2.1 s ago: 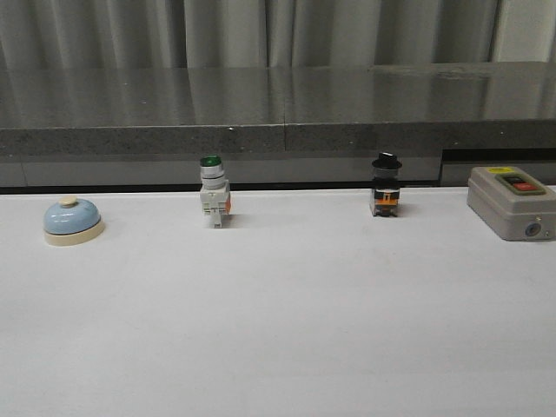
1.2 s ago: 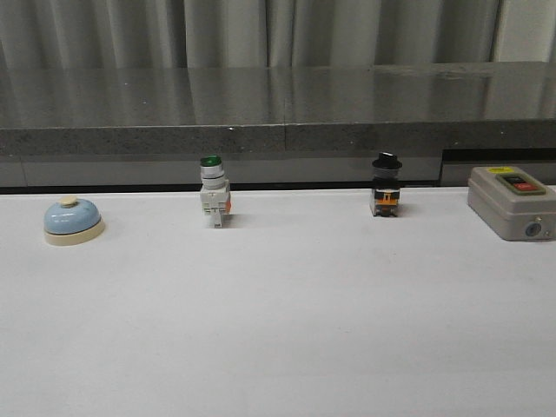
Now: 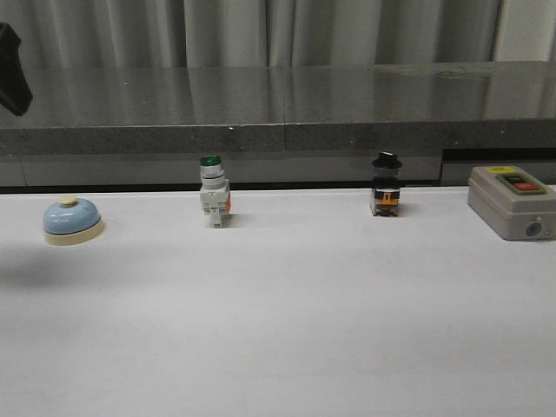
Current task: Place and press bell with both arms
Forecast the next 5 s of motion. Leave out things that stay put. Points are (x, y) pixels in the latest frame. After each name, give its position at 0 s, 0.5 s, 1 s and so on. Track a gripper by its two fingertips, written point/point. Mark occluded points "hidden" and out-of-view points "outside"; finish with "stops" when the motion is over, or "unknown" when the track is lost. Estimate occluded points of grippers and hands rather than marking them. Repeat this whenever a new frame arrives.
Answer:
blue bell with cream base: (73, 222) (73, 222) (73, 222) (74, 222) (69, 202) (111, 177) (189, 207) (262, 255) (265, 270) stops
robot's left gripper: outside/(11, 110) (14, 176)/(70, 176) (50, 216)/(103, 218) (54, 232)/(100, 234) (52, 222)/(90, 225) (85, 172)/(124, 177) (199, 188)/(236, 199) (249, 257)/(287, 276) (246, 261)/(293, 285) (257, 231)/(290, 245) (156, 103)/(156, 103)

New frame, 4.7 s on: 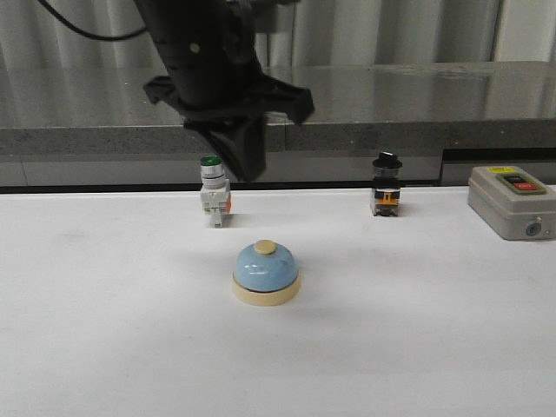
robot's left gripper: (250, 176)/(255, 177) (58, 82)/(58, 82) outside stops
robot's right gripper: outside outside outside outside outside outside outside outside outside outside (429, 82)/(429, 82)

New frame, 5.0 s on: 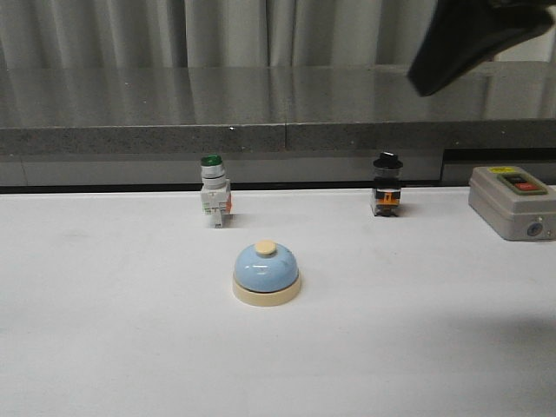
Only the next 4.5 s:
robot's right gripper: (429, 82)/(429, 82) (276, 178)/(276, 178) (263, 228)/(263, 228) (264, 236)/(264, 236) (418, 157)/(418, 157) outside outside stops

